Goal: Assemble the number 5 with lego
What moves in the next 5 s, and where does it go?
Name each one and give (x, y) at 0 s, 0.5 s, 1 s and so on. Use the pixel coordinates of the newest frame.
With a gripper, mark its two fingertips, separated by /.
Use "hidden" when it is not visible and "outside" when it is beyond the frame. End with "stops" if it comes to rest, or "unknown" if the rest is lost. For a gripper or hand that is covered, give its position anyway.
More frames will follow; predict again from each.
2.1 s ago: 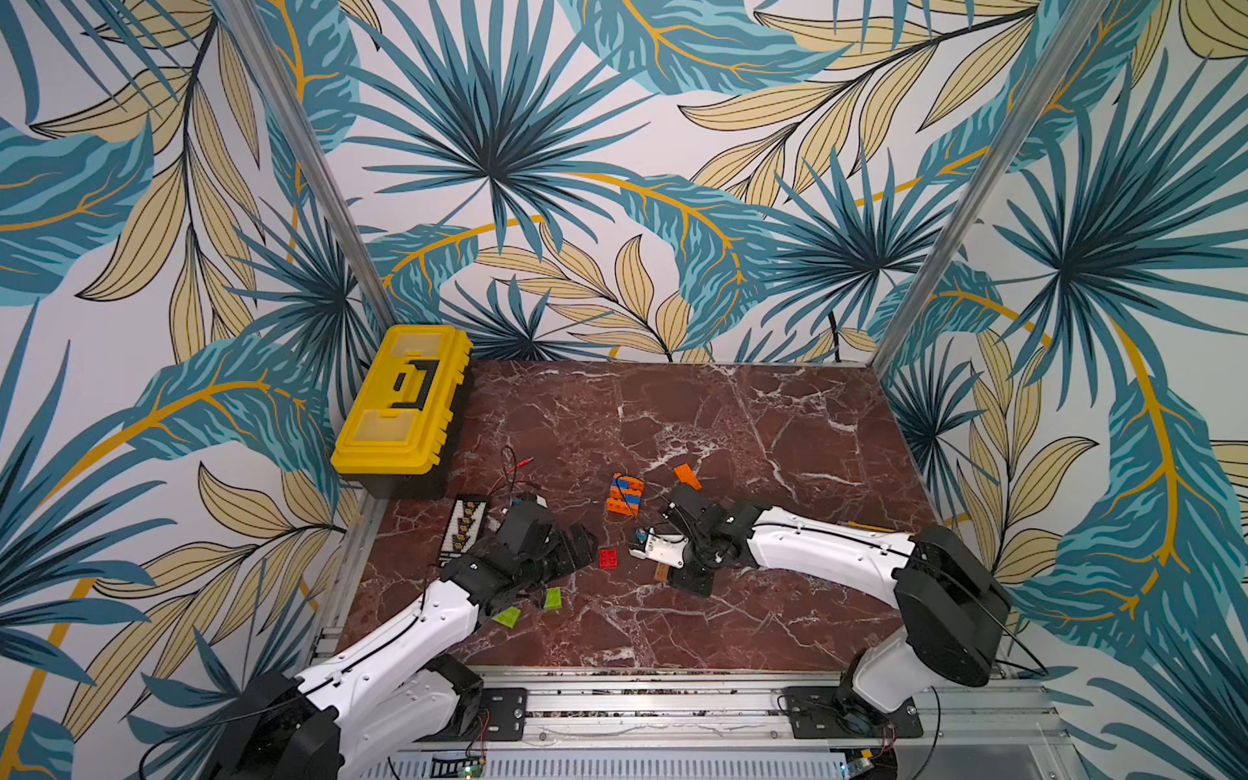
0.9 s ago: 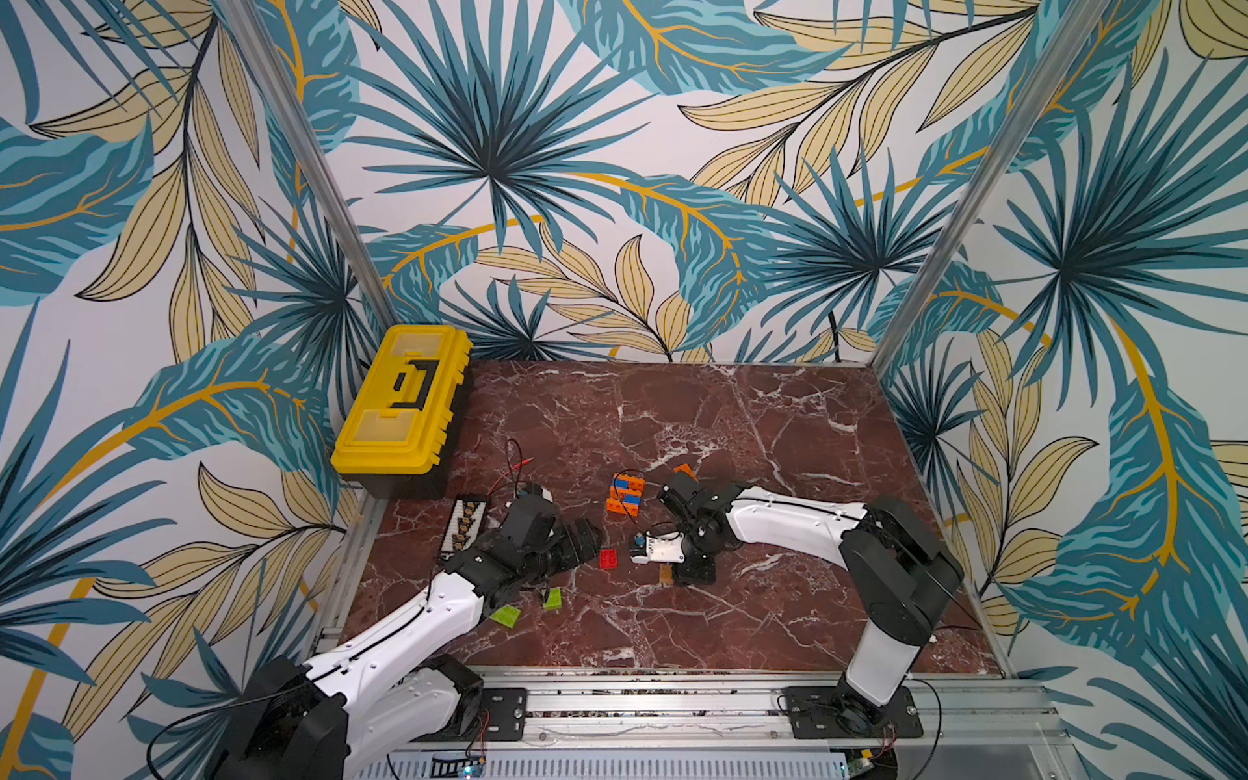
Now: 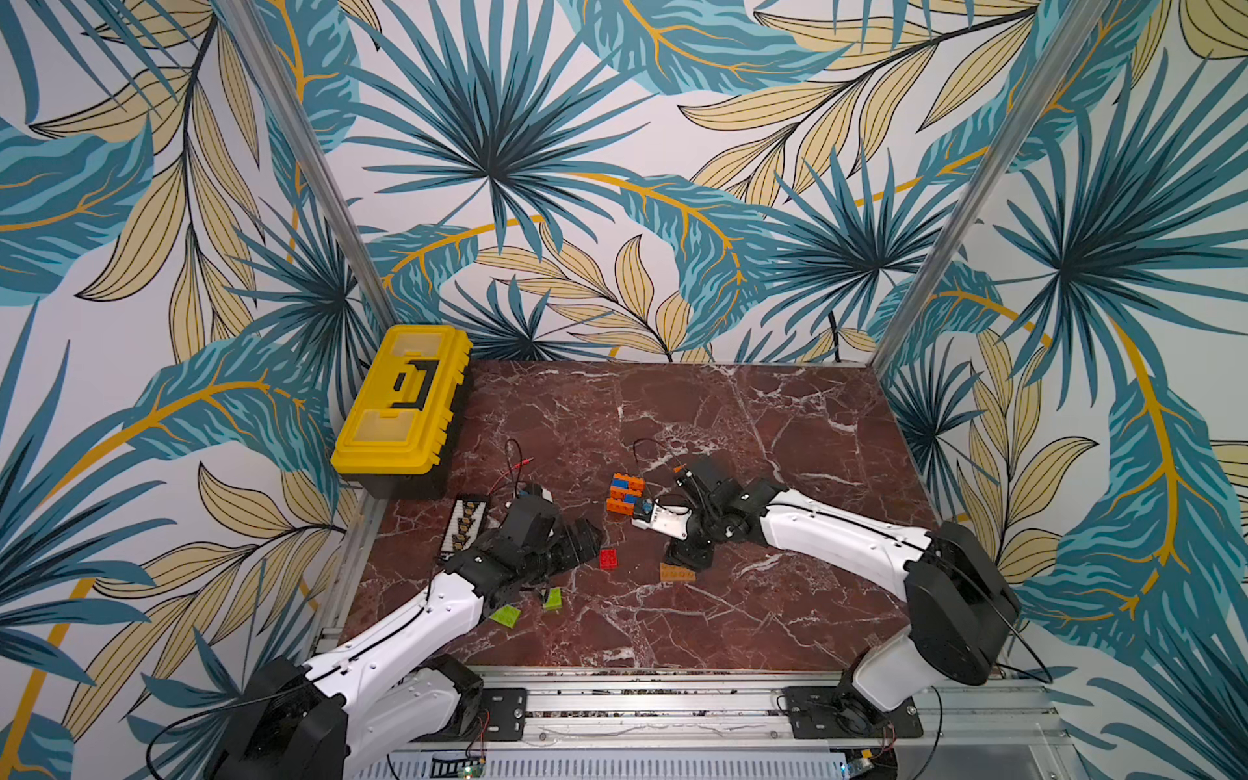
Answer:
robot's left gripper: (560, 554)/(601, 535) (533, 542)/(575, 519) (512, 546)/(554, 519) (507, 550)/(550, 523) stops
robot's right gripper: (665, 562)/(672, 532) (631, 531)/(656, 527) (602, 542)/(630, 539) (593, 550)/(623, 545) (591, 553)/(618, 549) (597, 558)/(617, 554) stops

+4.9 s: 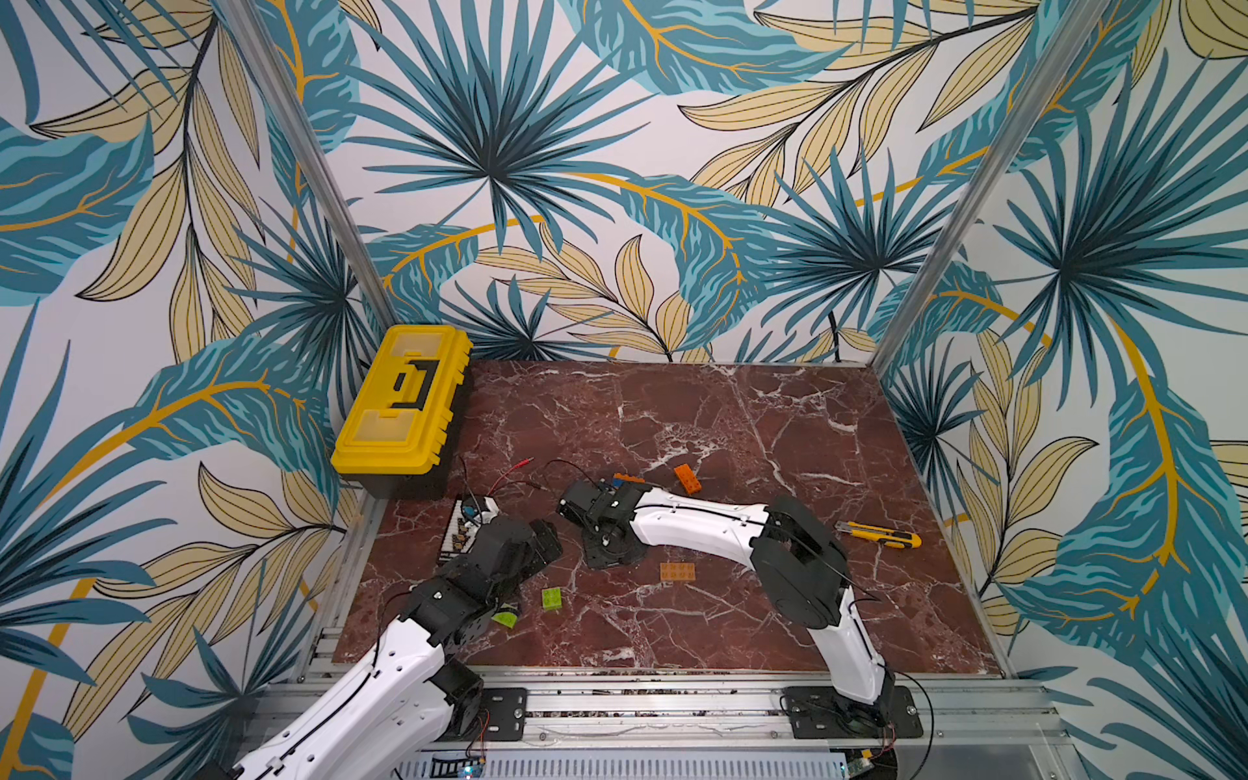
robot's left gripper: (510, 556)/(553, 528) (529, 548)/(571, 525) (598, 544)/(641, 533) stops
robot's right gripper: (601, 557)/(617, 554) (637, 545)/(654, 543) (684, 559)/(701, 561) (681, 559)/(697, 561) stops

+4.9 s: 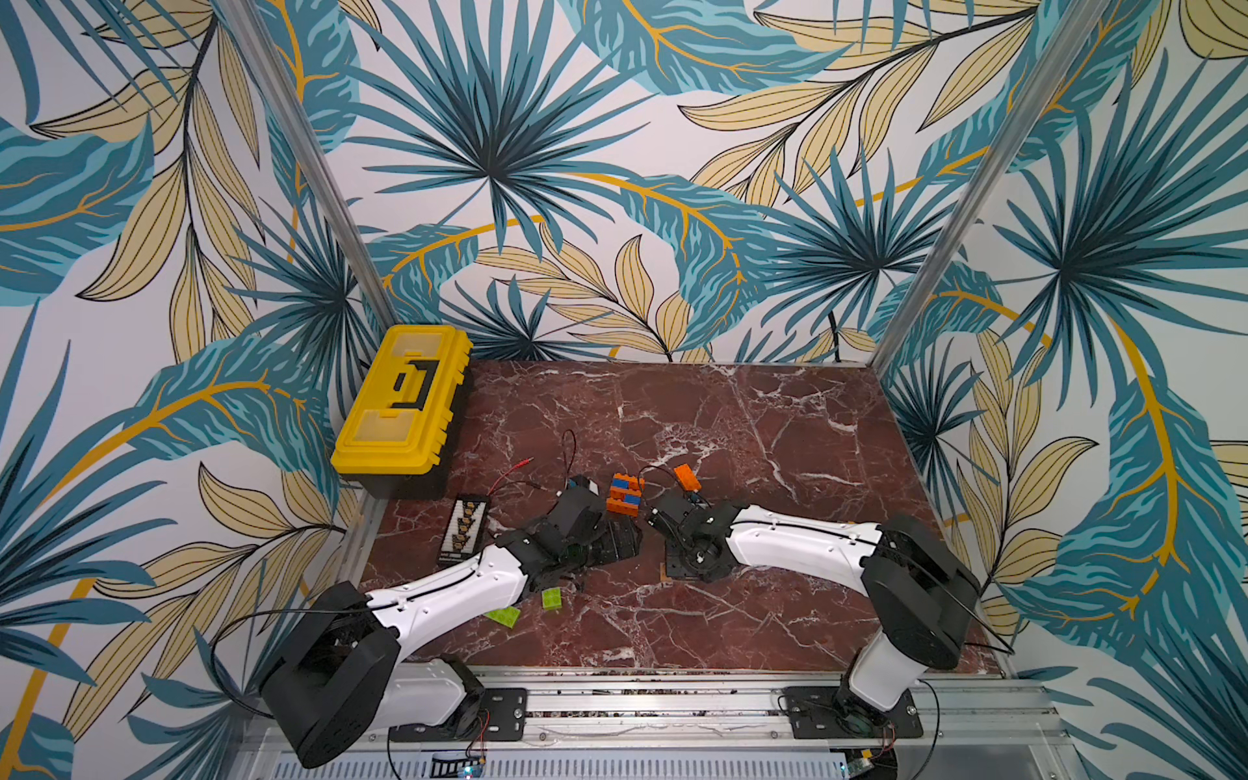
robot's left gripper: (597, 546)/(641, 534) (596, 546)/(640, 533) (596, 545)/(639, 533) (596, 545)/(639, 533) (596, 545)/(640, 533) (596, 546)/(639, 533) (597, 541)/(641, 529) (576, 535)/(622, 522) (546, 541)/(593, 523) (481, 595)/(525, 556) (477, 630)/(506, 596)
robot's right gripper: (680, 570)/(696, 571) (683, 565)/(703, 565) (685, 568)/(704, 568) (687, 571)/(703, 572) (687, 569)/(703, 570) (688, 559)/(703, 559) (683, 555)/(709, 555) (675, 529)/(707, 531) (686, 505)/(722, 513) (640, 522)/(675, 524) (607, 541)/(643, 532)

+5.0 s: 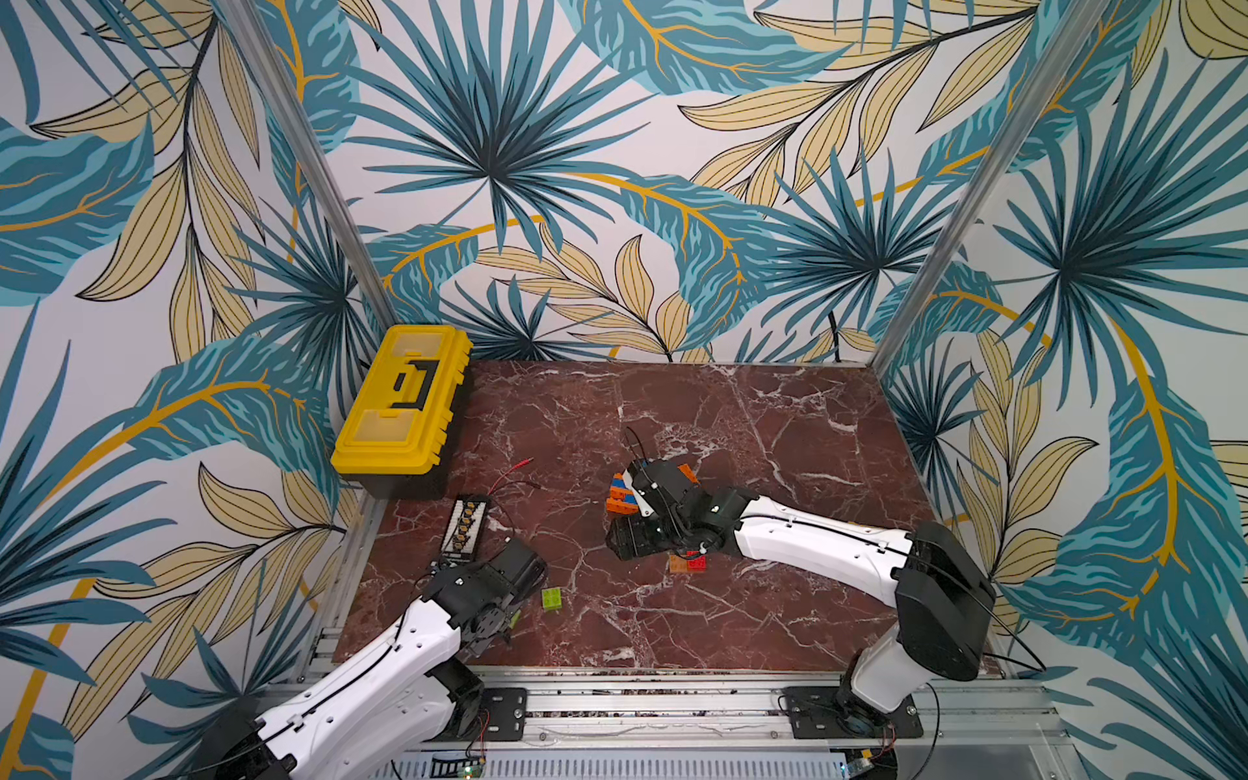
long lime green brick: (505, 614) hidden hidden hidden hidden hidden hidden hidden hidden (690, 608) (690, 608)
robot's left gripper: (477, 630)/(506, 596) (484, 633)/(508, 605) (496, 621)/(510, 605) (500, 591)/(514, 578) (600, 532)/(617, 533) (661, 586)/(671, 600) (690, 599)/(693, 617) (696, 592)/(699, 622) (667, 526)/(692, 558) (580, 526)/(618, 521) (526, 602)/(564, 583)
robot's right gripper: (607, 541)/(643, 532) (614, 534)/(652, 525) (613, 534)/(653, 525) (642, 519)/(685, 518) (711, 511)/(749, 531) (749, 523)/(785, 549) (759, 532)/(796, 560) (759, 542)/(796, 570) (738, 554)/(779, 576) (694, 567)/(739, 574) (633, 572)/(679, 567)

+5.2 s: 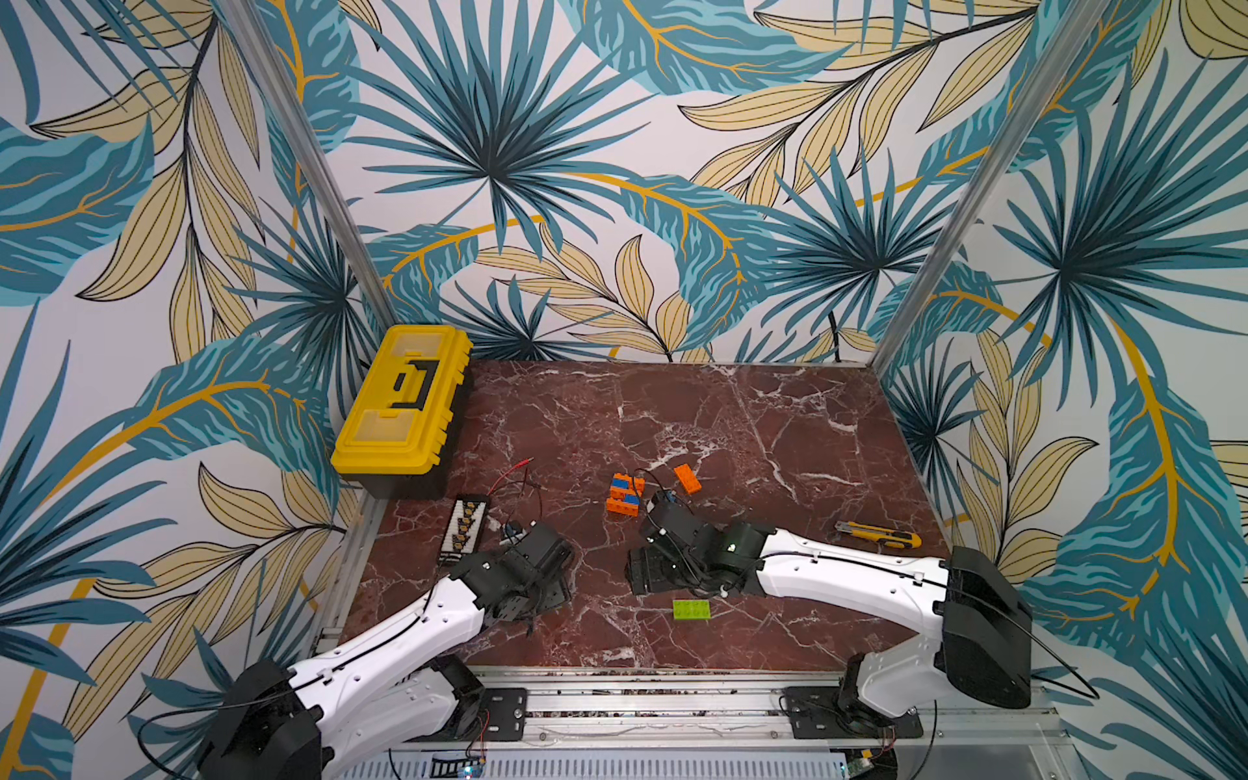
robot's left gripper: (526, 602)/(561, 588) (541, 598)/(568, 591) (541, 601)/(563, 597) (544, 599)/(562, 596) (577, 586)/(595, 585) (651, 592)/(669, 593) (670, 601)/(688, 601) (673, 607)/(691, 607) stops
robot's right gripper: (626, 572)/(672, 565) (644, 573)/(690, 572) (647, 568)/(692, 569) (652, 568)/(697, 571) (702, 563)/(747, 578) (726, 583)/(773, 604) (732, 582)/(778, 604) stops

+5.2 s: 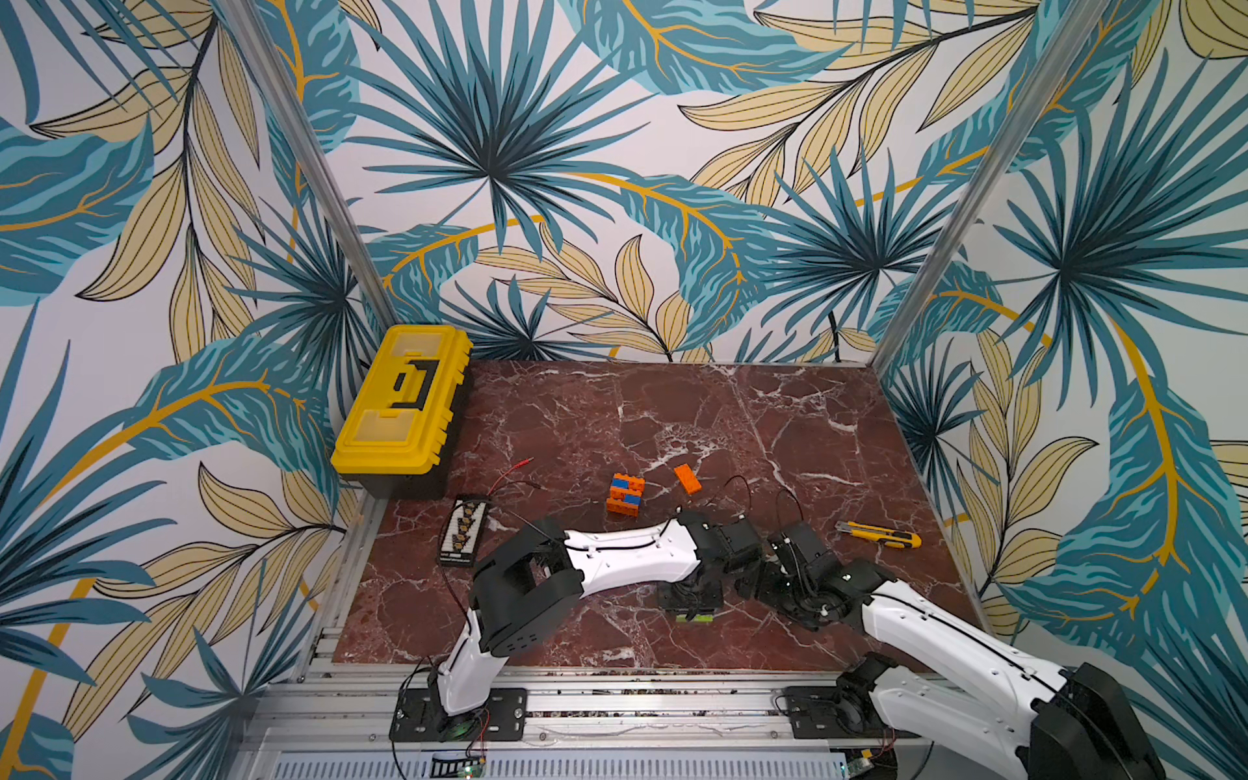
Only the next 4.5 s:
long lime green brick: (694, 612) hidden hidden (659, 601) (659, 601) (659, 599) stops
robot's left gripper: (674, 612)/(691, 612) (672, 609)/(690, 609) (641, 598)/(658, 597) (639, 604)/(656, 603) (639, 605)/(656, 603) (639, 601)/(656, 600) (626, 582)/(658, 582) (623, 577)/(660, 577) (589, 541)/(640, 537) (556, 513)/(606, 500)
robot's right gripper: (737, 585)/(782, 608) (738, 584)/(783, 607) (729, 572)/(773, 595) (730, 571)/(774, 595) (733, 567)/(778, 591) (734, 552)/(779, 576) (731, 537)/(777, 560) (724, 530)/(770, 551) (711, 502)/(759, 521) (694, 503)/(739, 520)

